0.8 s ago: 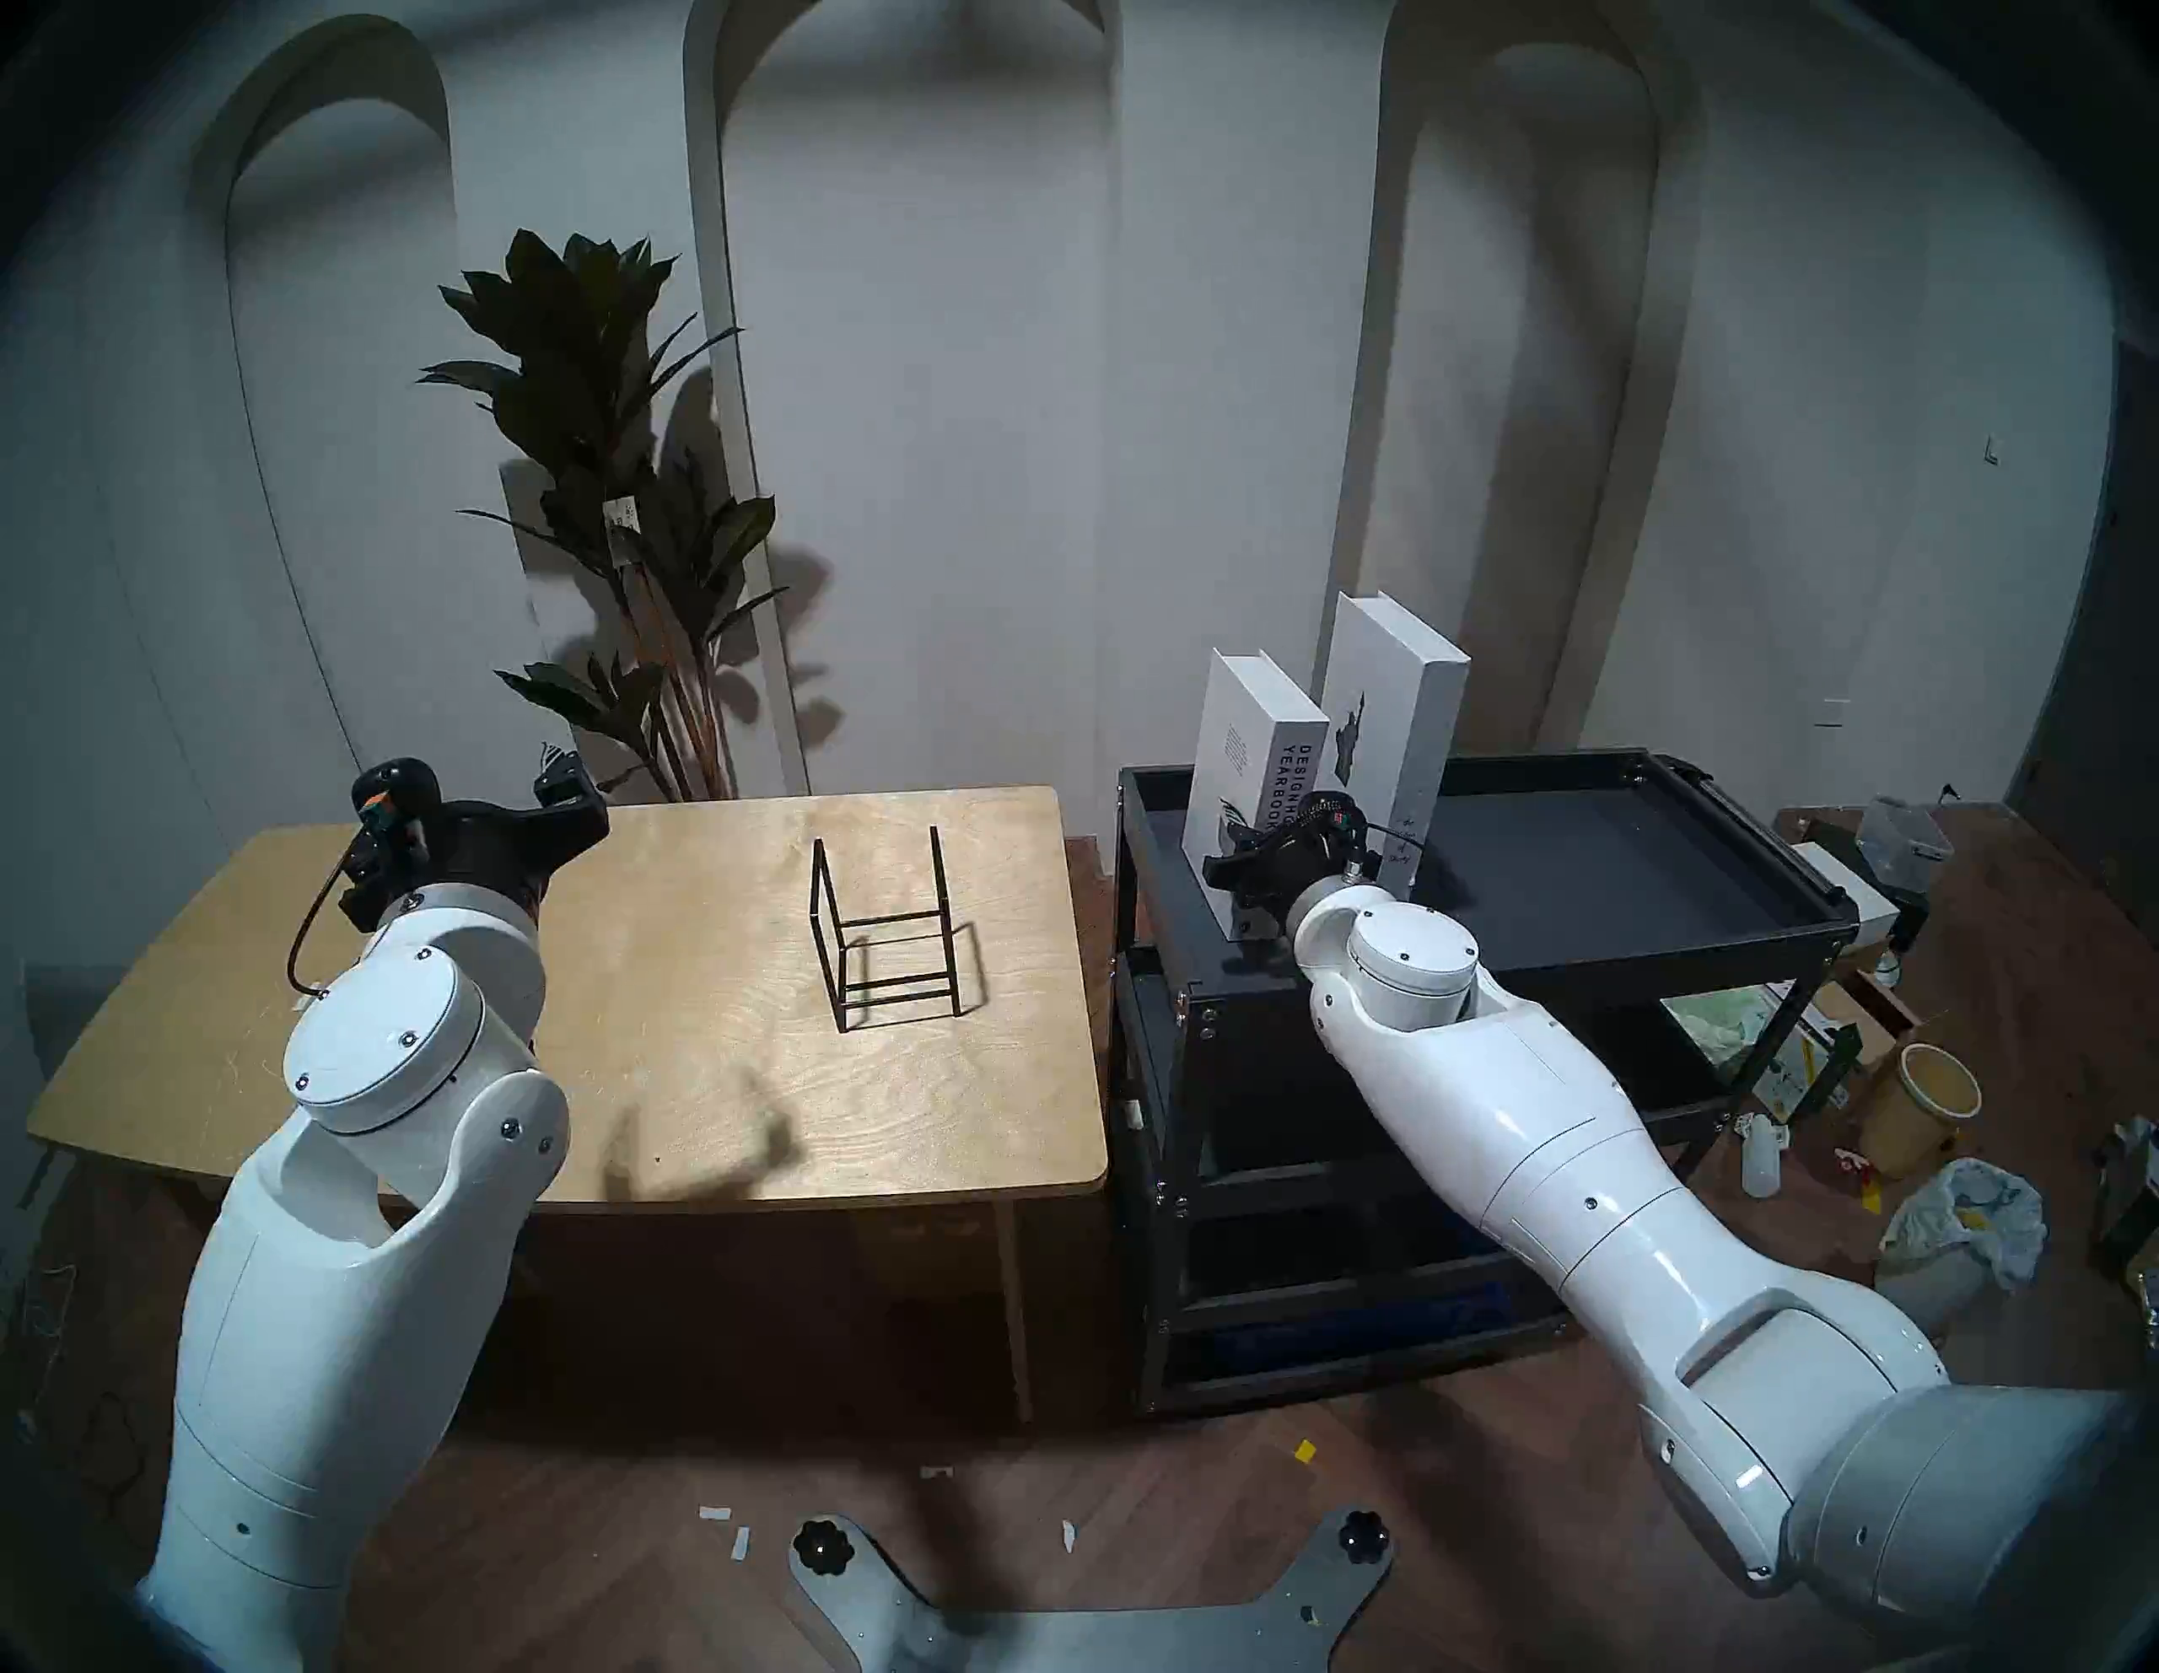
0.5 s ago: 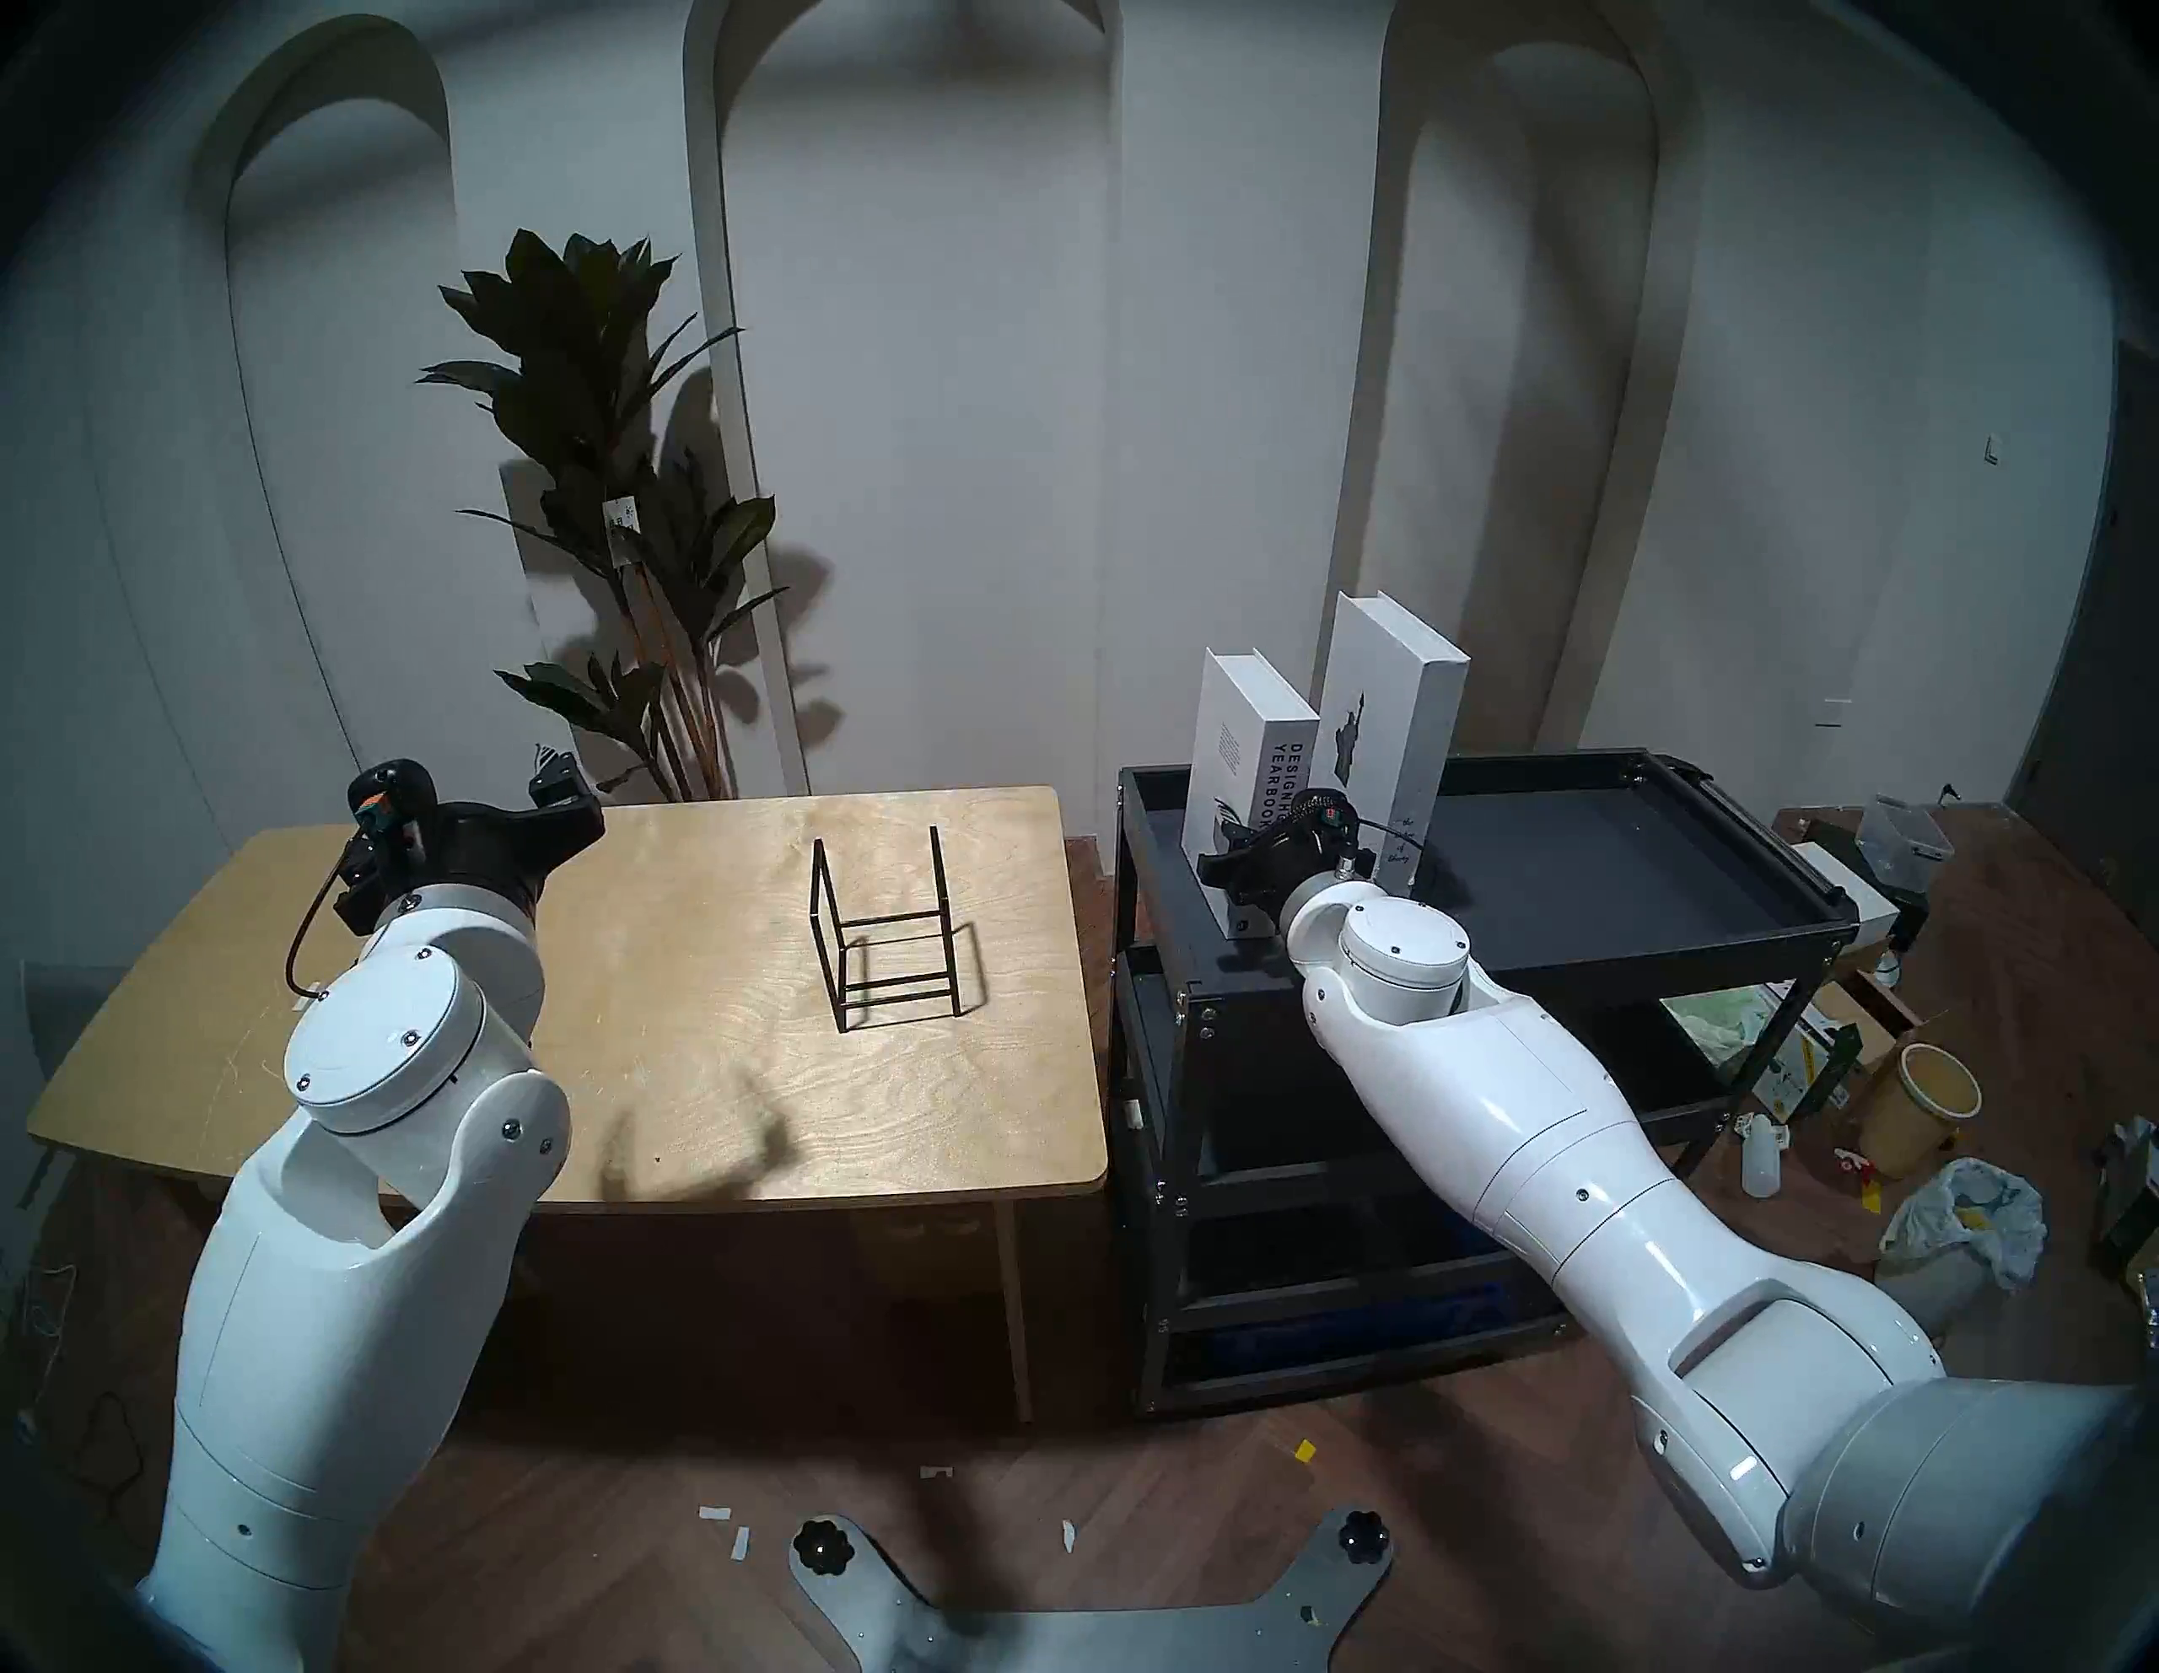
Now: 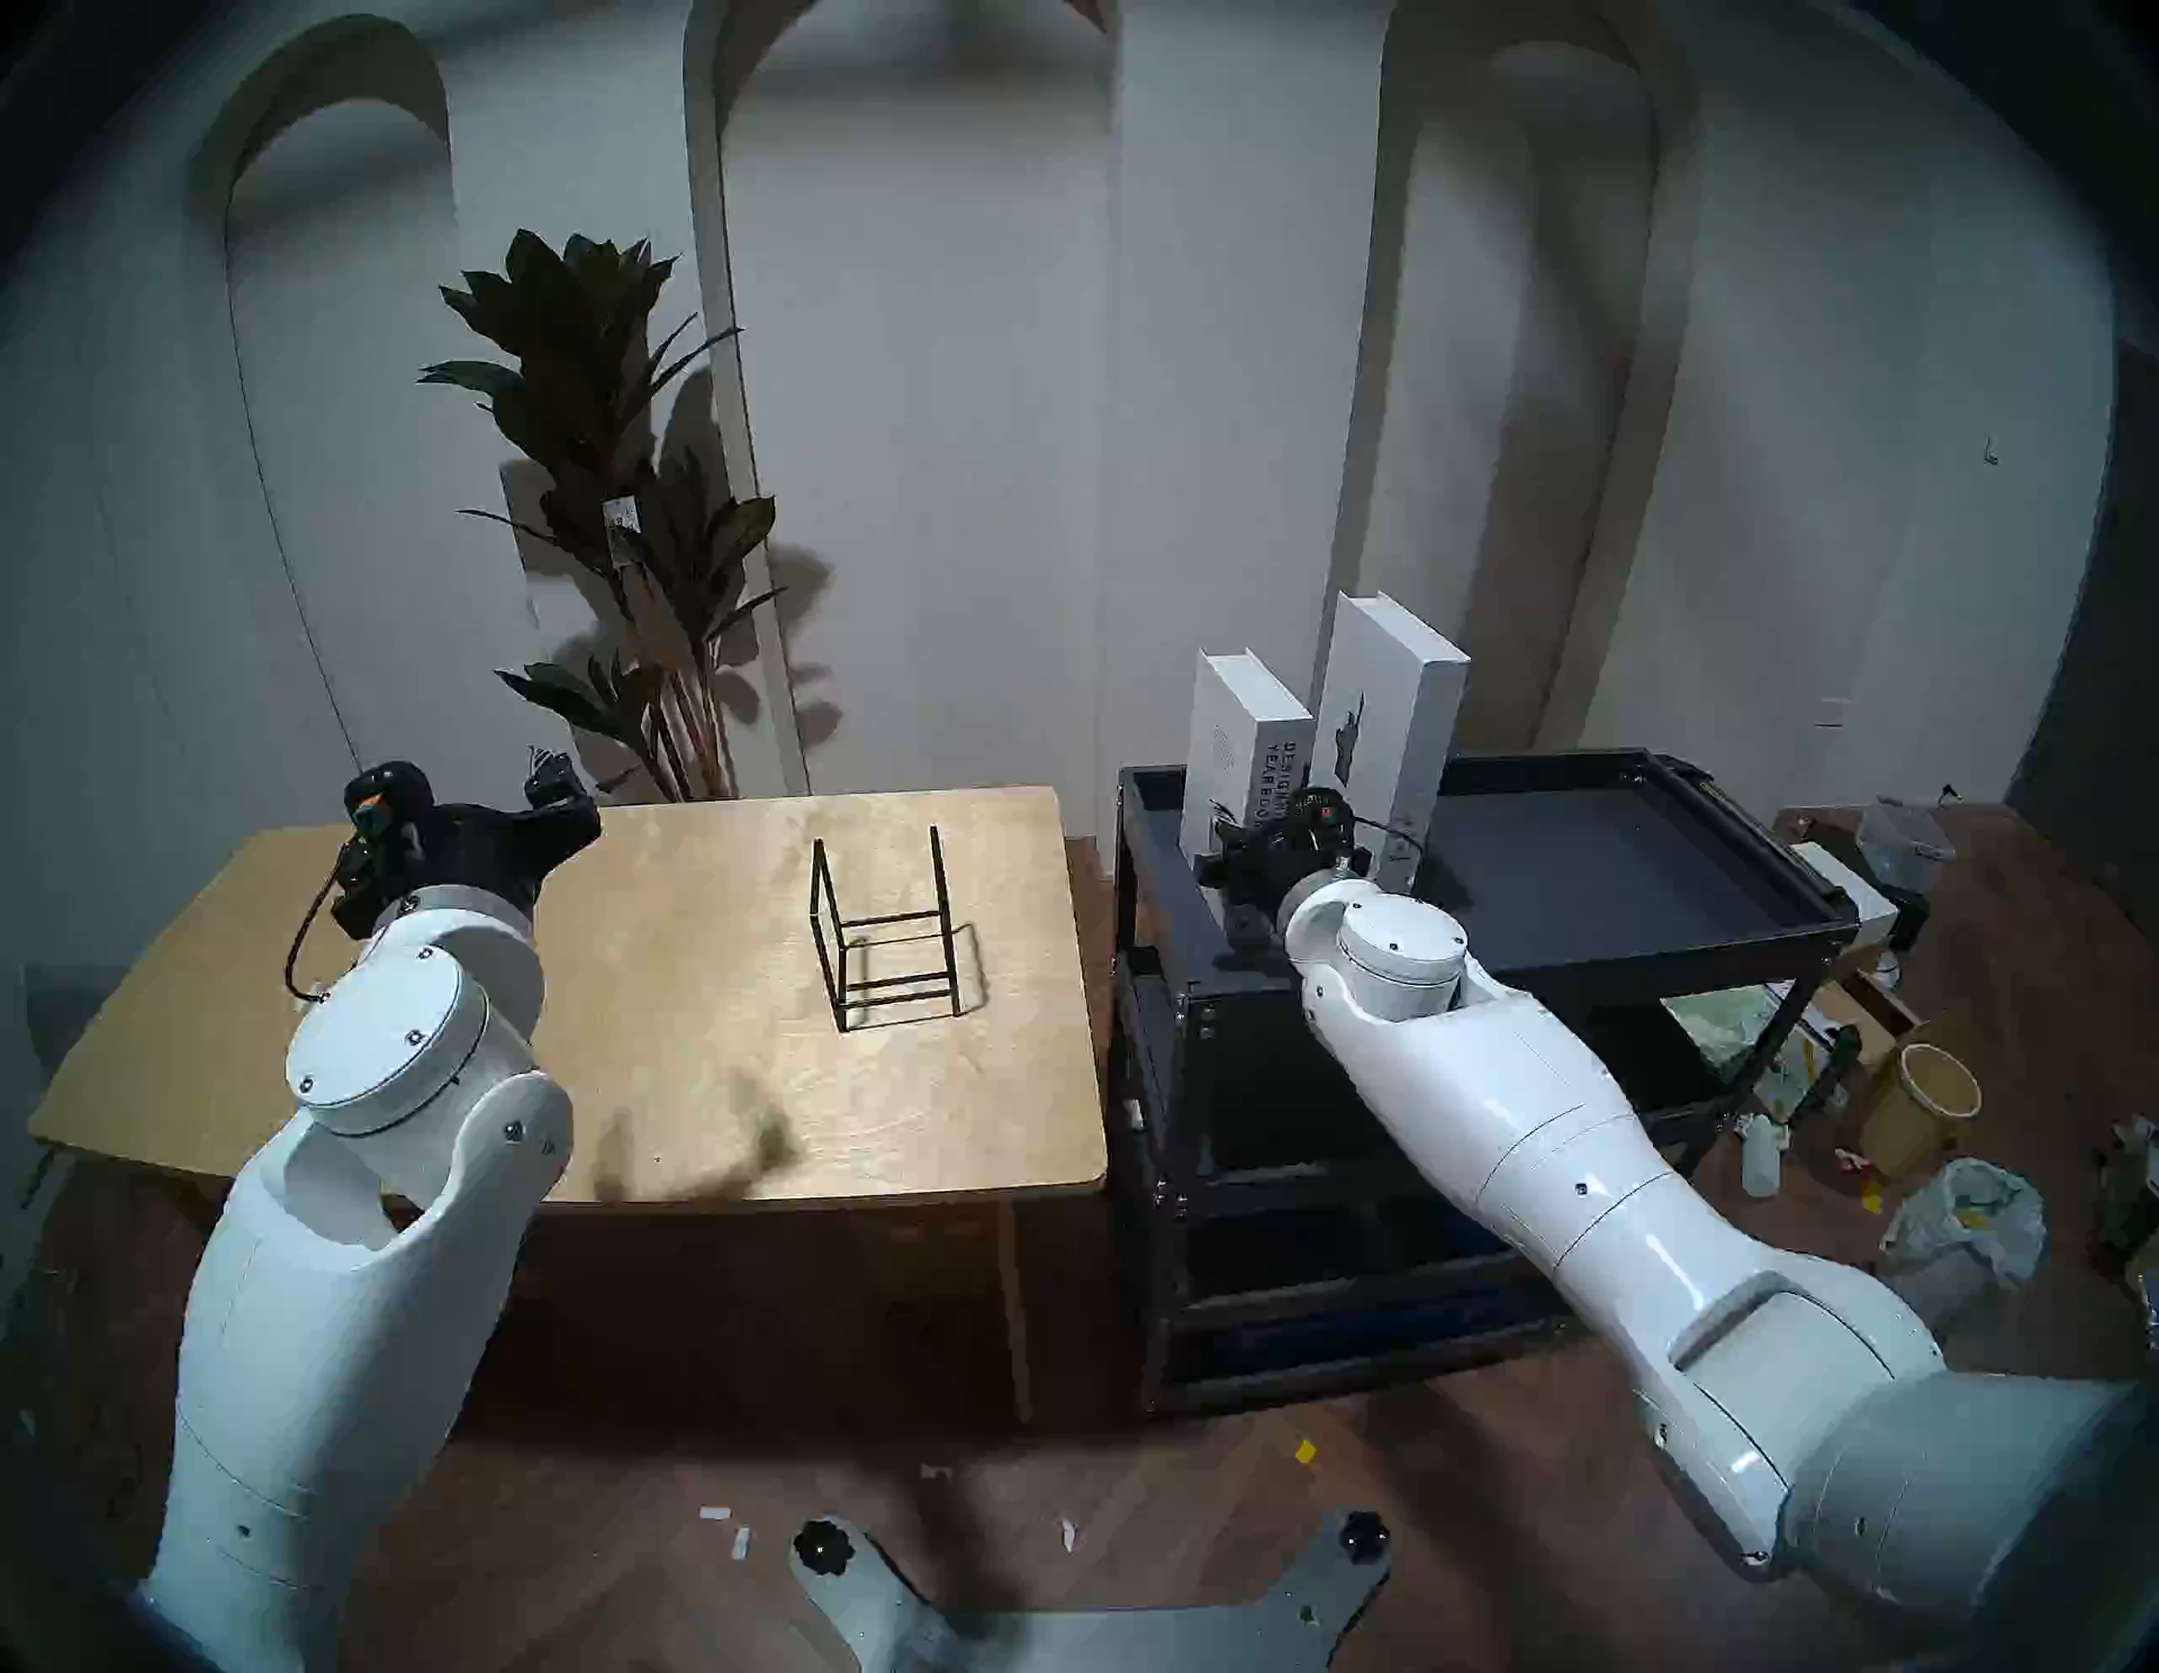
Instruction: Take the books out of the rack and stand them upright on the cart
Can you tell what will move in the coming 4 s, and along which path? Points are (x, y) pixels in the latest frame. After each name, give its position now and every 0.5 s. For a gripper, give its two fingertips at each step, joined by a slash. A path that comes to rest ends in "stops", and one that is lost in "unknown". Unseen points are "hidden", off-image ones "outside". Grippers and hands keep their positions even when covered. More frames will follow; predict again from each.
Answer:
robot's left gripper: (402, 803)/(522, 756) (407, 803)/(527, 756) (421, 798)/(540, 754) (473, 796)/(594, 765) (451, 797)/(569, 780) (460, 798)/(570, 795) (477, 774)/(581, 774) (485, 795)/(588, 795) (494, 804)/(599, 806)
robot's right gripper: (1244, 812)/(1202, 813) (1270, 830)/(1190, 833) (1301, 790)/(1215, 790) (1319, 773)/(1230, 769) (1285, 777)/(1196, 772) (1275, 806)/(1174, 811) (1266, 804)/(1163, 809) (1242, 774)/(1141, 781) (1228, 771)/(1140, 795)

